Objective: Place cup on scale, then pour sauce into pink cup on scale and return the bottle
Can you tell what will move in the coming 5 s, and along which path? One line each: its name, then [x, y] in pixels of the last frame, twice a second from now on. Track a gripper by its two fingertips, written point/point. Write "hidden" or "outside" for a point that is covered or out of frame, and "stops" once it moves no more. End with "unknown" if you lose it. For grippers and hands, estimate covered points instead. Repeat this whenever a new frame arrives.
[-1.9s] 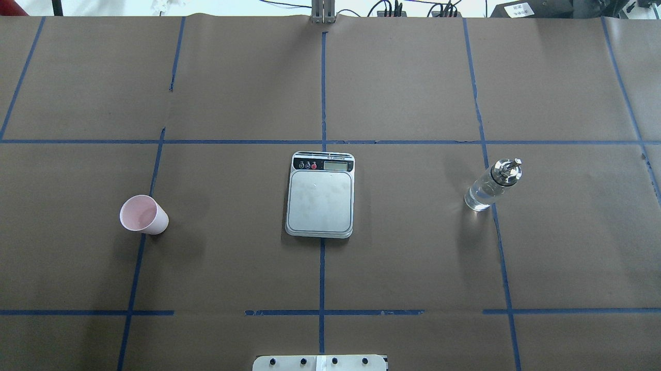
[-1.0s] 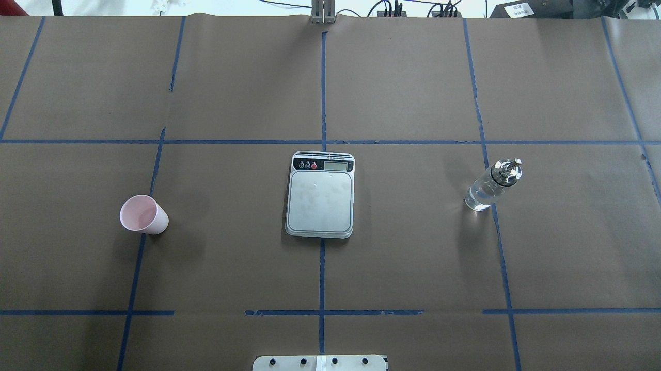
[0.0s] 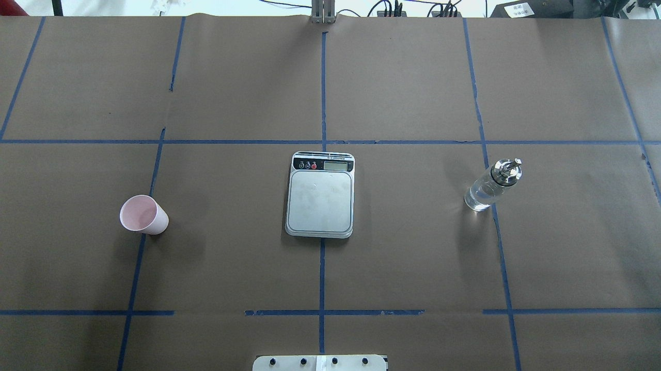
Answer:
pink cup: [145, 214] [145, 214] [145, 214] [145, 214] [145, 214] [145, 214] [145, 214] [149, 216] [176, 207] [229, 194] [289, 181]
robot's left gripper: outside outside outside outside [42, 163]/[73, 165] [97, 192]/[121, 191] [118, 205]/[139, 204] [134, 216]/[136, 216] [154, 209]/[155, 209] [236, 185]/[237, 185] [276, 178]/[277, 178]
robot's right gripper: outside outside [644, 130]/outside [632, 135]/outside stops

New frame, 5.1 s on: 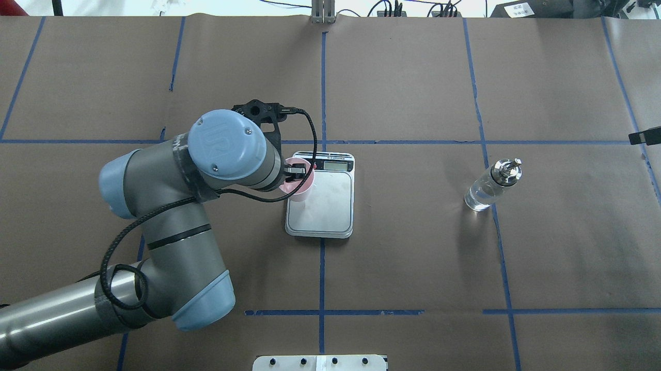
pink cup: [297, 179] [310, 182] stops
robot's left gripper: [280, 177]/[282, 176] [297, 175]/[300, 175] [296, 180]/[308, 180] [268, 171]/[295, 171] [153, 144]/[198, 159] outside/[16, 118] outside outside outside stops
robot's right gripper: [632, 138]/outside [632, 138]/outside [632, 138]/outside [632, 138]/outside [617, 137]/[650, 129] [544, 149]/[582, 148] [480, 168]/[526, 167] [476, 200]/[520, 196] [476, 198]/[514, 193] [468, 192]/[504, 186] [470, 183]/[507, 177]

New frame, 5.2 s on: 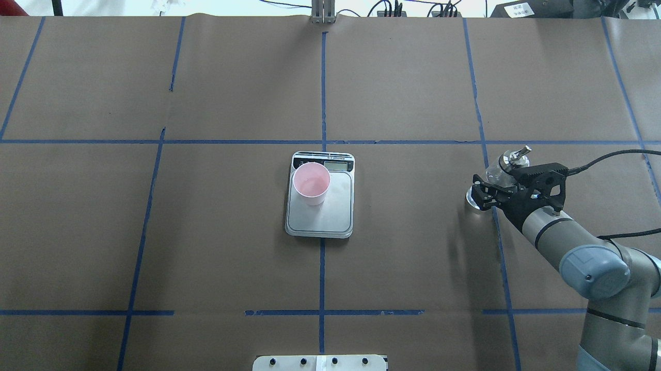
clear glass bottle with metal spout: [497, 180] [496, 171] [485, 165] [441, 149] [421, 138] [417, 136] [413, 138] [406, 145] [398, 149] [392, 149] [387, 148]
robot's right gripper: [474, 177]/[506, 172] [477, 167]/[504, 163] [465, 160]/[492, 156] [423, 147]/[452, 141] [408, 135]/[437, 127] [406, 133]/[435, 123] [400, 136]/[429, 123] [398, 147]/[423, 131] [393, 154]/[413, 136] [389, 151]/[404, 134] [385, 146]/[396, 129]

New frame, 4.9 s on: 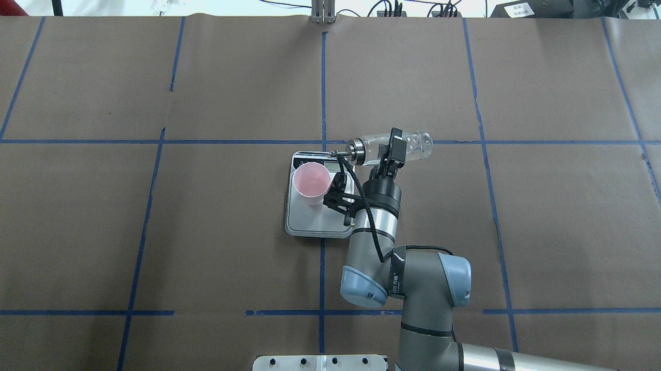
robot's right gripper: [385, 146]/[396, 129] [386, 139]/[391, 122] [383, 138]/[384, 122] stops

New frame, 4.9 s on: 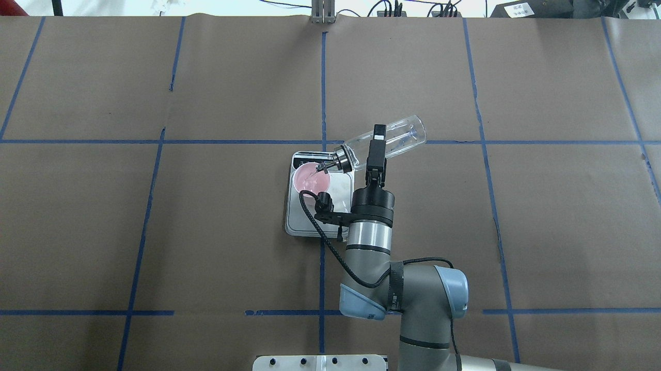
clear glass bottle with metal spout: [379, 143] [373, 136] [377, 135] [399, 144] [420, 152] [439, 160] [458, 170] [473, 175] [475, 176] stops
robot's right gripper: [380, 140]/[380, 124] [370, 136]/[380, 117] [366, 132]/[388, 111] [369, 135]/[400, 119] [391, 146]/[423, 141] [418, 157]/[449, 155] [439, 165]/[469, 165] [452, 169]/[481, 167] [455, 168]/[484, 167] stops

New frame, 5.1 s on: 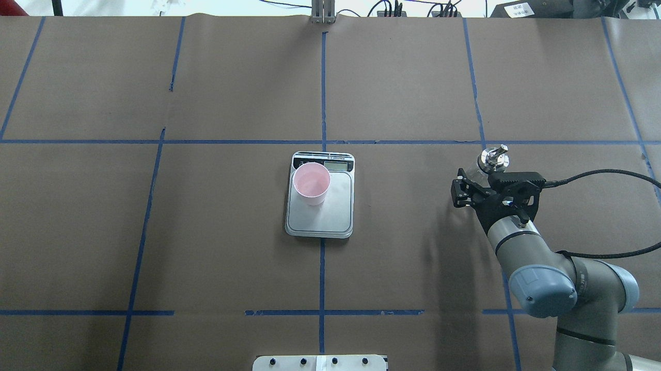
robot's right gripper: [461, 170]/[489, 170] [472, 172]/[500, 171] [473, 172]/[501, 172] [472, 173]/[501, 172] [467, 175]/[508, 174] [467, 174]/[508, 173] [464, 184]/[504, 182] [466, 202]/[507, 198] [489, 209]/[531, 202] [520, 196]/[564, 184] [564, 169]/[608, 152]

